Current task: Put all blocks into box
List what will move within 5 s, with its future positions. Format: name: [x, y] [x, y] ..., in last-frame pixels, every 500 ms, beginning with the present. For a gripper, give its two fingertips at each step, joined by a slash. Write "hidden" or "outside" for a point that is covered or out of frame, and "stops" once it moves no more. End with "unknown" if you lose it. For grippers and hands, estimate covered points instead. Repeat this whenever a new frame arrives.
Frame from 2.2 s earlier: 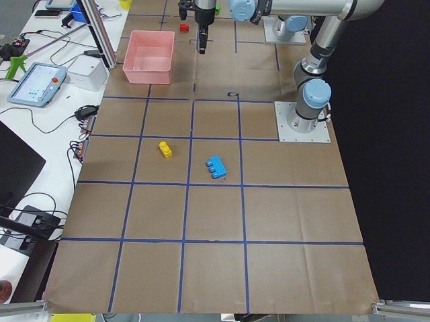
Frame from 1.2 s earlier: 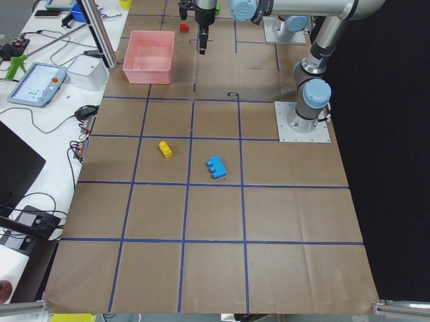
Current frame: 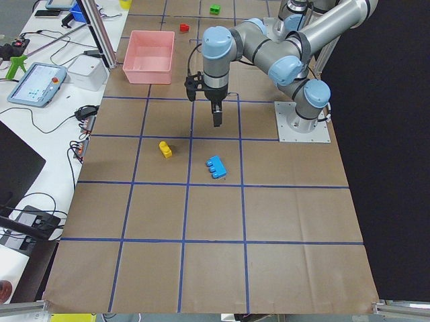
robot's left gripper: [216, 125]/[214, 107] [221, 138]/[228, 119] [215, 137]/[233, 124] [215, 145]/[234, 137] [217, 155]/[235, 147] [211, 166]/[228, 157] [211, 167]/[227, 160] [210, 168]/[227, 162] [209, 167]/[226, 161] [209, 166]/[225, 161] [210, 167]/[222, 164]
robot's right gripper: outside outside outside outside outside [213, 7]/outside [215, 10]/[218, 2] [215, 12]/[219, 4] [216, 12]/[218, 7] outside outside

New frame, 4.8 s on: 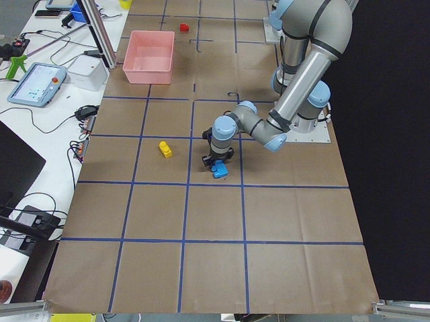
blue block: [218, 167] [208, 164] [198, 160] [185, 134] [172, 99] [161, 71] [153, 55] [148, 47] [147, 56] [147, 65] [146, 68]
robot's left gripper: [210, 167]/[223, 162] [207, 170]/[218, 166] [193, 168]/[204, 162] [176, 141]/[184, 131] [164, 102]/[169, 91] [156, 79]/[157, 69] [143, 56]/[144, 47] [145, 53]/[146, 45] [145, 64]/[146, 57] [145, 62]/[146, 53] [139, 48]/[140, 36]
robot's right gripper: outside outside [152, 25]/[150, 22] [151, 36]/[147, 31] [153, 29]/[149, 24] outside outside [177, 11]/[175, 2] [190, 27]/[188, 19] [190, 30]/[189, 22] [186, 29]/[187, 21]

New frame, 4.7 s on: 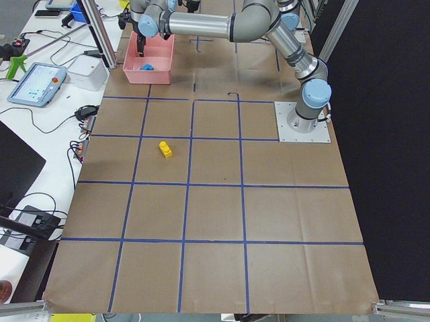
yellow block: [165, 149] [165, 149] [165, 149] [165, 149] [165, 149] [165, 149] [165, 149] [165, 149] [163, 148] [158, 144] [152, 141]
red block: hidden hidden [184, 27] [183, 27] [182, 26] [170, 17] [159, 8] [153, 25] [151, 40] [155, 47] [159, 55]
robot's left gripper: [142, 57]/[144, 46] [138, 51]/[139, 39] [136, 87]/[140, 73] [139, 123]/[147, 107] [145, 129]/[162, 116] [154, 142]/[171, 133] [155, 150]/[173, 142] [154, 152]/[171, 145] [156, 154]/[171, 147] [160, 153]/[166, 150] [150, 148]/[157, 144]
robot's right gripper: [189, 29]/[189, 21] [186, 29]/[187, 21] [186, 31]/[187, 24] [185, 31]/[186, 25] [183, 29]/[184, 26] [173, 15]/[173, 12] [160, 11]/[160, 8] [153, 36]/[154, 33] [148, 39]/[149, 35] [146, 39]/[148, 33] [147, 20]/[148, 12]

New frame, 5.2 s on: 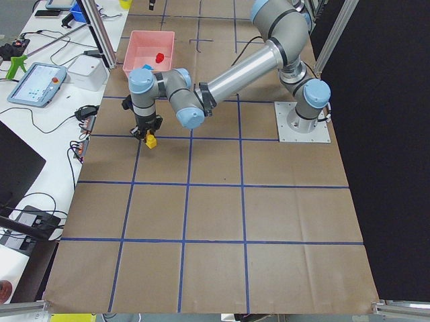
yellow block: [150, 140] [146, 105] [142, 71] [144, 61] [148, 64] [152, 66] stops
robot's left gripper: [145, 141]/[152, 137] [138, 111]/[142, 105] [138, 75]/[140, 69] [146, 54]/[146, 49] [151, 63]/[151, 58] [148, 64]/[149, 57] [143, 55]/[145, 43] [163, 58]/[166, 45] [185, 57]/[188, 45] [189, 53]/[193, 40] [192, 55]/[195, 41]
robot's right gripper: [152, 8]/[152, 0] outside [206, 0]/outside outside outside stops

